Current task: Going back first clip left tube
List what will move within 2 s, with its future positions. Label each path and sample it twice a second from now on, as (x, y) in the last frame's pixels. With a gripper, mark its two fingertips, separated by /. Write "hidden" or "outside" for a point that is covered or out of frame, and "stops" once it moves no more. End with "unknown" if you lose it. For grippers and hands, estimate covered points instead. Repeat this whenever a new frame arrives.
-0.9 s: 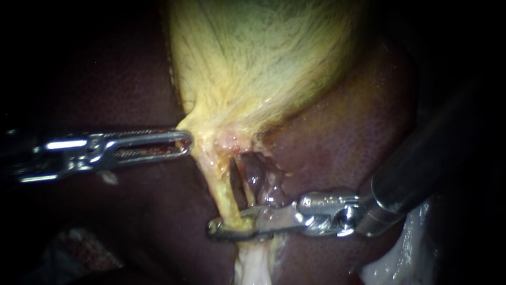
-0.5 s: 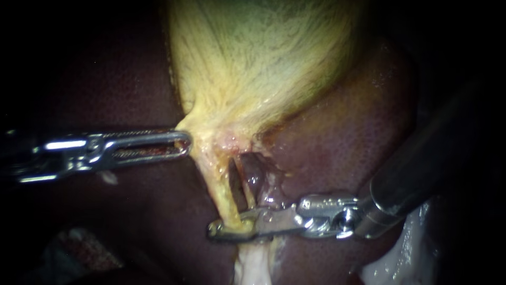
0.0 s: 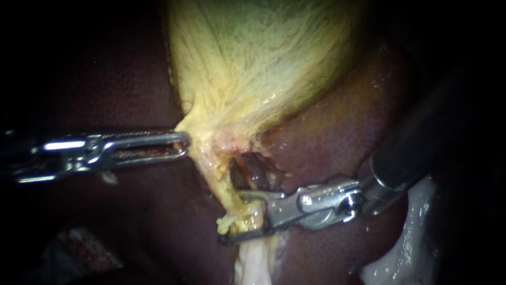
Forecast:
thick yellowish tube (cystic duct): (221, 188) (222, 188) (223, 188) (231, 188) (240, 191)
left gripper: (187, 140)/(189, 147) (188, 139)/(189, 146) (190, 138)/(191, 145) (203, 138)/(204, 145) (227, 141)/(229, 148)
right gripper: (230, 195)/(221, 241) (264, 182)/(259, 229) (294, 170)/(292, 219) (302, 165)/(302, 215) (304, 165)/(304, 216)

